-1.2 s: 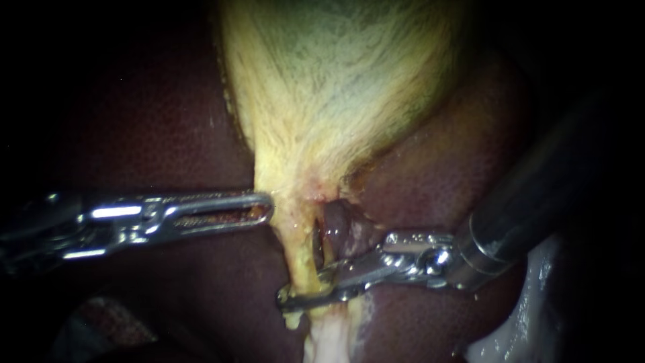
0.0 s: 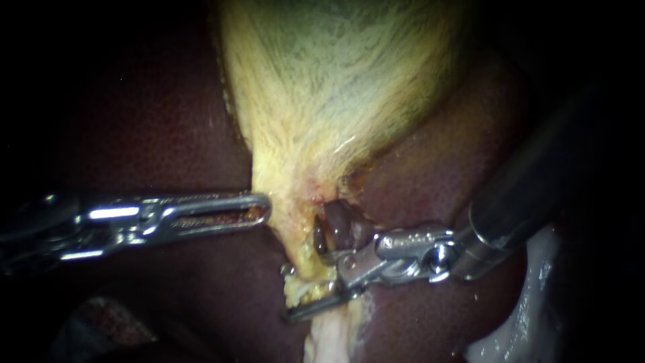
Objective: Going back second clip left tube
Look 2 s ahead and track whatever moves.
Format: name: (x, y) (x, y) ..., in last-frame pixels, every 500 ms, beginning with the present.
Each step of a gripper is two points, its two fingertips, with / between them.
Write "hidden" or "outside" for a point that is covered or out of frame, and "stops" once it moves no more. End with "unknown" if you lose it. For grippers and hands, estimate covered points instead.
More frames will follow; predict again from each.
left gripper: (270, 204)/(270, 212) (269, 204)/(269, 212) (269, 204)/(269, 212) (273, 202)/(273, 210) (284, 199)/(284, 207)
right gripper: (284, 270)/(288, 319) (299, 255)/(302, 309) (340, 232)/(342, 291) (378, 217)/(380, 278) (391, 214)/(400, 276)

